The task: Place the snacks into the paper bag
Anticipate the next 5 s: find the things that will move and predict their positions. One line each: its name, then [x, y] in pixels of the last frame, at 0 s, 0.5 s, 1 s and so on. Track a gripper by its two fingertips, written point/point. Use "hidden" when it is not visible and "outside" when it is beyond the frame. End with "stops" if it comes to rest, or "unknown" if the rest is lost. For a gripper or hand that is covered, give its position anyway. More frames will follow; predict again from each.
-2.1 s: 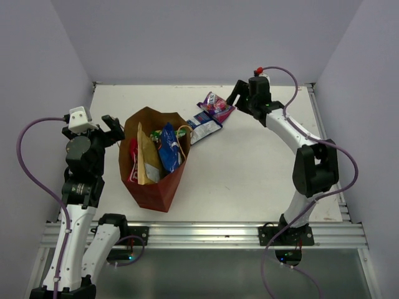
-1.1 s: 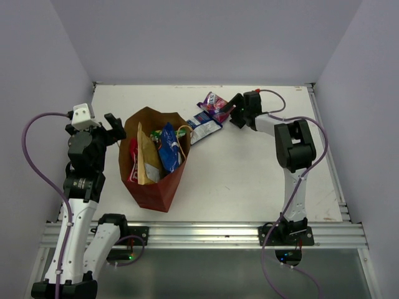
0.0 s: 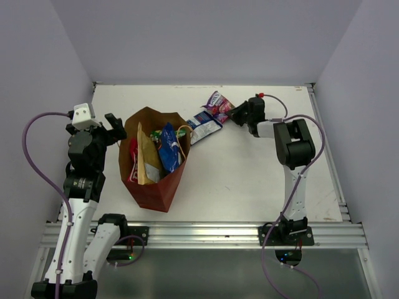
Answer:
purple candy packet: [219, 107] [233, 111] [237, 108] [213, 90] [186, 82] [164, 91] [154, 104] [153, 111] [155, 115] [155, 119] [153, 123]
robot's right gripper: [227, 114]/[227, 114] [241, 115]/[241, 115] [244, 108]/[245, 108] [223, 89]/[223, 88] [199, 80]/[199, 79] [173, 93]/[174, 92] [166, 105]/[166, 104] [167, 113]/[169, 106] [165, 114]/[169, 101] [153, 112]/[158, 102] [154, 121]/[154, 120]

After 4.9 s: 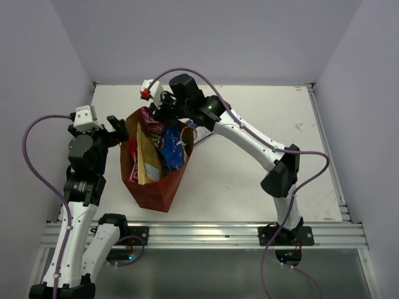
blue and white snack packet: [203, 127] [203, 127] [203, 127] [203, 127] [203, 127] [203, 127] [203, 127] [205, 131] [212, 150] [215, 159] [216, 160]
robot's right gripper: [154, 119]/[154, 119] [152, 128]/[153, 126] [153, 128]/[155, 124] [171, 103]/[182, 93] [215, 102]/[231, 100] [218, 118]/[229, 119] [217, 123]/[224, 124] [220, 128]/[220, 128] [232, 157]/[232, 157] [235, 164]/[237, 165] [235, 164]/[244, 167]

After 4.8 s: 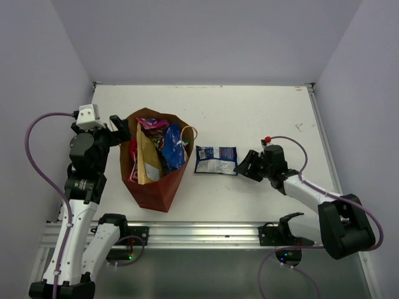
blue and white snack packet: [216, 160] [216, 160] [216, 160] [214, 160] [214, 158] [233, 136] [235, 115] [219, 100] [183, 108] [147, 117] [136, 131]
robot's left gripper: [101, 123]/[126, 119] [102, 123]/[126, 119] [102, 123]/[127, 119] [103, 123]/[127, 119] [103, 123]/[127, 119] [102, 123]/[127, 119] [102, 123]/[126, 119] [102, 123]/[126, 119] [101, 123]/[126, 119] [93, 125]/[118, 119] [79, 132]/[104, 121]
robot's right gripper: [234, 170]/[242, 173] [232, 156]/[241, 159] [229, 161]/[239, 164] [230, 160]/[233, 161] [233, 157]/[233, 157] [236, 132]/[236, 132] [236, 102]/[236, 102] [213, 86]/[213, 86] [177, 90]/[177, 90] [149, 110]/[149, 110] [125, 123]/[125, 123]

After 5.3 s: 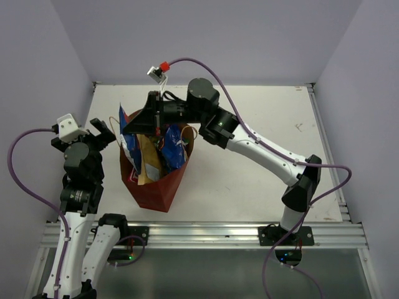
purple candy packet: hidden [152, 127] [152, 127] [152, 127] hidden hidden [160, 124] [160, 124] hidden hidden [163, 124]
blue and white snack packet: [130, 138] [131, 147] [134, 145] [143, 142] [146, 132] [147, 128] [149, 140] [148, 147] [149, 148] [147, 148] [143, 146]
robot's left gripper: [78, 133]/[102, 121] [81, 132]/[106, 121] [86, 130]/[111, 121] [99, 132]/[123, 127] [118, 141]/[132, 139] [134, 136]/[134, 136] stops
robot's right gripper: [123, 130]/[123, 130] [131, 139]/[131, 139] [135, 139]/[135, 139] [154, 132]/[154, 132] [154, 128]/[154, 128] [151, 124]/[151, 124] [150, 136]/[150, 136] [150, 147]/[150, 147] [150, 150]/[150, 150] [148, 137]/[160, 131] [195, 132]/[213, 127]

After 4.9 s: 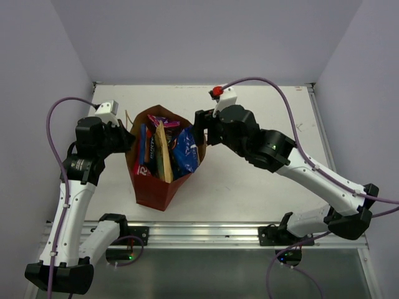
purple candy packet: [163, 124] [162, 124] [158, 124] [175, 119] [190, 116] [186, 119] stops
blue and white snack packet: [143, 146] [142, 146] [141, 146] [159, 140] [183, 139] [185, 145] stops
red paper bag: [162, 156] [161, 156] [161, 156] [180, 153] [196, 148] stops
robot's left gripper: [134, 136]/[134, 136] [133, 136]/[133, 136] [138, 137]/[138, 137] [160, 130]/[160, 130] [183, 135]/[183, 135] [178, 138]/[179, 138] [157, 124]/[175, 125] [138, 121]/[162, 120] [94, 135]/[119, 131] [90, 160]/[113, 153] [94, 154]/[119, 147]
robot's right gripper: [191, 129]/[210, 123] [204, 144]/[215, 142] [195, 142]/[195, 142] [205, 133]/[205, 133] [214, 123]/[214, 123] [212, 120]/[215, 119] [212, 110]/[225, 108] [230, 111]/[255, 109] [272, 131]/[300, 132] [281, 152]/[308, 154] [282, 152]/[309, 153]

